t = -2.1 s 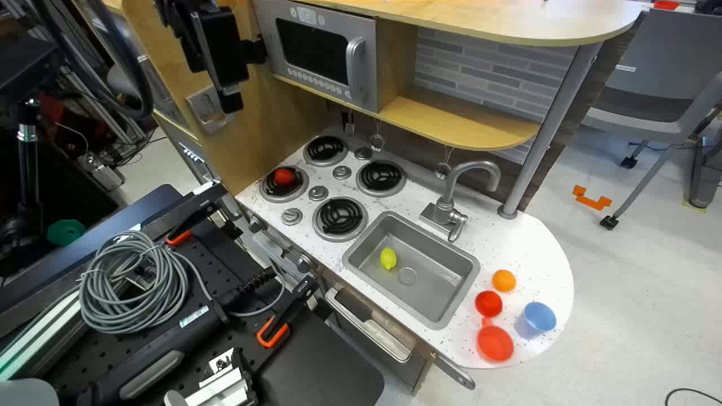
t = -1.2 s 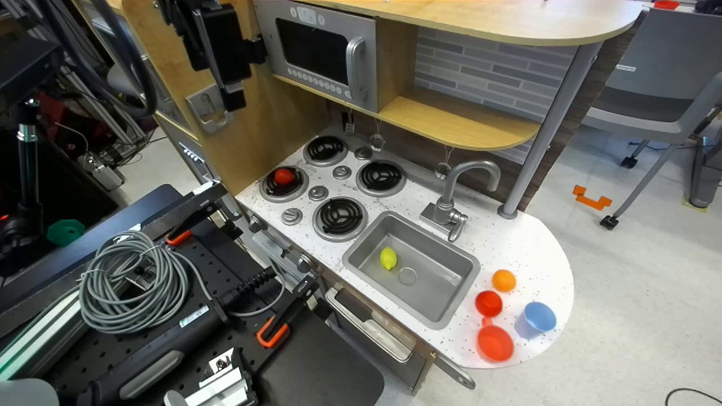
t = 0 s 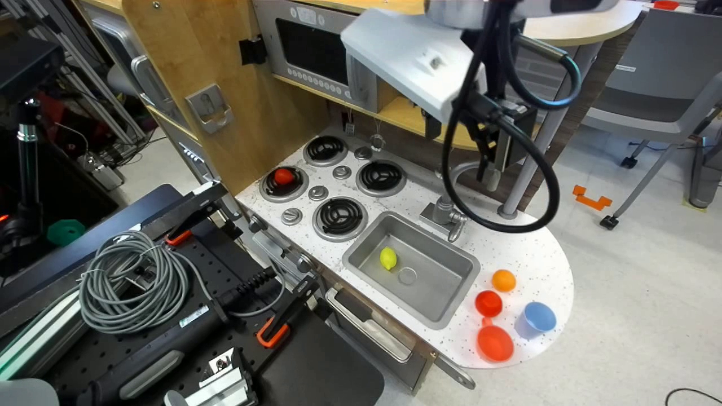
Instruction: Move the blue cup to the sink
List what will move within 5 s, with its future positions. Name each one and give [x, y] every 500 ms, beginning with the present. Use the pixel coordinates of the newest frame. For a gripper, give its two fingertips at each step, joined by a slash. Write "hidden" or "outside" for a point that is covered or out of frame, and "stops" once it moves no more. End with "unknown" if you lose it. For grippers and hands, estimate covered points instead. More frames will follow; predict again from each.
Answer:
gripper: [486, 178]/[437, 141] [546, 228]/[491, 186] [579, 269]/[518, 224] [585, 287]/[527, 245] [592, 298]/[533, 259] [568, 313]/[514, 277] [552, 315]/[500, 281] [554, 318]/[501, 287] [553, 329]/[501, 298] [551, 321]/[499, 291] [553, 318]/[501, 288]

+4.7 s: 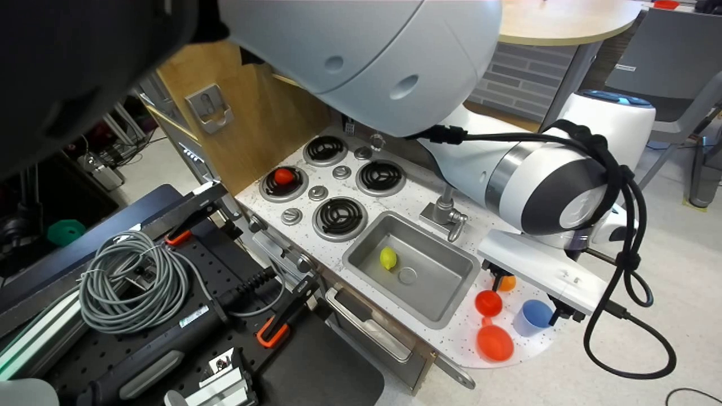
blue plastic cup: [532, 318] [532, 318] [532, 318] [531, 318] [526, 314] [532, 311] [540, 279] [507, 255] [484, 259] [467, 269] [449, 279]
gripper: [552, 321]/[499, 291] [552, 317]/[500, 287] [544, 314]/[495, 284] [531, 314]/[486, 285] [518, 309]/[500, 296] [521, 305]/[519, 304] [532, 275]/[530, 274] [499, 244]/[497, 243] [463, 264]/[461, 263] [450, 272]/[448, 272] [438, 277]/[436, 277]

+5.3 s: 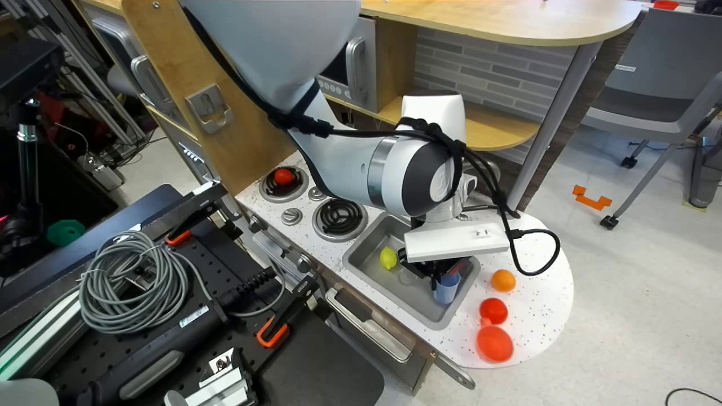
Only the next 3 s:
blue plastic cup: [446, 286] [445, 280] [434, 281] [430, 281] [427, 280] stops
gripper: [438, 286]/[436, 286] [438, 279]/[436, 280] [427, 280]/[425, 280] [427, 282]/[424, 282] [426, 275]/[403, 269] [450, 259]/[411, 245] [474, 240]/[431, 215]

